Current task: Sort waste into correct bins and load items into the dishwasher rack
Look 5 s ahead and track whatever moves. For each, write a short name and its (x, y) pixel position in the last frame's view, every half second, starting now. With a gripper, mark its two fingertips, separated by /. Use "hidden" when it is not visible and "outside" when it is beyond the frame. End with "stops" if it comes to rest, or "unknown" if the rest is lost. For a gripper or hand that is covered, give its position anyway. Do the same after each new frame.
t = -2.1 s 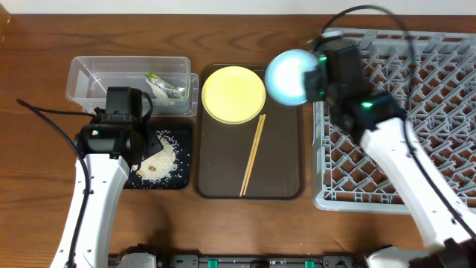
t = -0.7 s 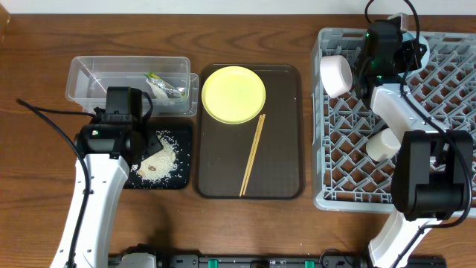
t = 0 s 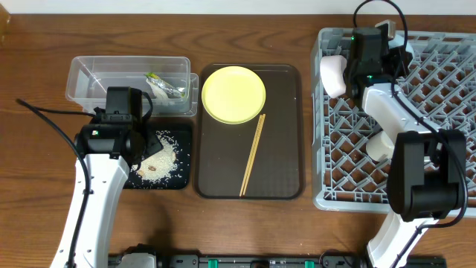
light blue bowl: (395, 54) hidden hidden (374, 69) stops
wooden chopstick: (254, 155) (254, 155) (254, 155) (254, 155) (255, 155) (262, 155) (276, 149) (320, 133) (336, 138) (326, 138) hidden
robot's right gripper: (410, 57)/(410, 57) (380, 77)/(398, 73) (324, 86)/(348, 81) (263, 132)/(283, 125) (253, 152)/(272, 149) (262, 152)/(271, 151) (275, 149)/(275, 149) (323, 118)/(323, 118) (336, 130)/(336, 130) (324, 121)/(339, 121) (261, 122)/(278, 117)

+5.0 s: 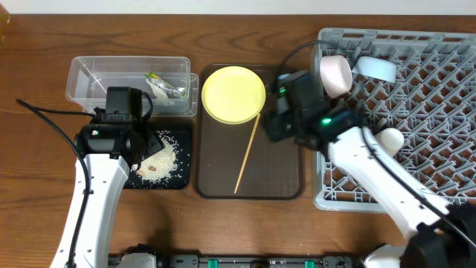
wooden chopstick: (247, 153) (247, 153) (281, 145) (315, 136) (339, 130) (331, 142) (331, 157) stops
yellow plate: (234, 95) (234, 95) (233, 93) (232, 92) (231, 92) (231, 92) (231, 92) (232, 95) (234, 105) (241, 112) (278, 104)
robot's right gripper: (261, 122)/(278, 117) (241, 153)/(255, 149) (264, 152)/(264, 152) (304, 120)/(304, 120) (340, 125)/(340, 125) (328, 124)/(341, 125) (287, 92)/(305, 89) (256, 95)/(274, 92) (254, 106)/(267, 105) (271, 113)/(271, 113) (312, 93)/(312, 93)

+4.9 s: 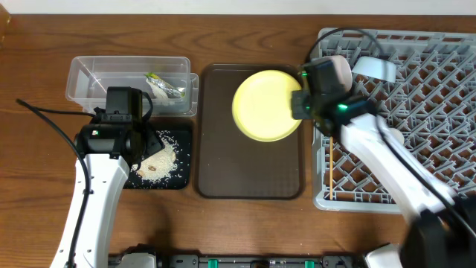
yellow plate: (267, 106) (351, 96) (396, 95) (389, 102) (378, 106) (369, 114) (360, 122) (361, 120) (362, 117) stops
robot's left gripper: (126, 157)/(150, 142) (126, 157)/(150, 142) (126, 157)/(150, 142) (126, 157)/(150, 142) (126, 157)/(150, 142) (126, 157)/(150, 142) (126, 157)/(150, 142) (131, 147)/(160, 132) (141, 165)/(170, 156) (124, 172)/(161, 163) (120, 176)/(159, 167)
robot's right gripper: (303, 98)/(303, 98) (405, 78)/(405, 78) (452, 87)/(452, 87) (433, 87)/(433, 87) (415, 94)/(415, 94) (411, 94)/(411, 94) (370, 107)/(377, 105) (361, 100)/(392, 101) (359, 125)/(391, 130) (361, 149)/(402, 154) (362, 174)/(404, 182)

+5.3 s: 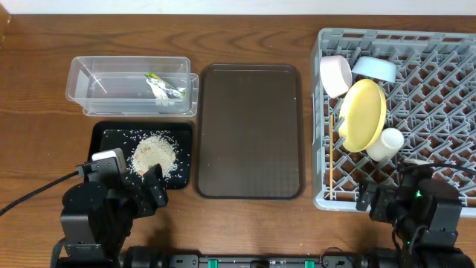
robot's left gripper: (120, 176)/(159, 167) (120, 176)/(159, 167) (120, 176)/(159, 167) (120, 176)/(159, 167) (120, 176)/(159, 167) (120, 176)/(159, 167) (120, 172)/(160, 164) (130, 155)/(166, 152) (134, 154)/(169, 151) stops
robot's right gripper: (361, 179)/(403, 187) (369, 157)/(413, 163) (365, 144)/(410, 145) (347, 153)/(389, 150) stops

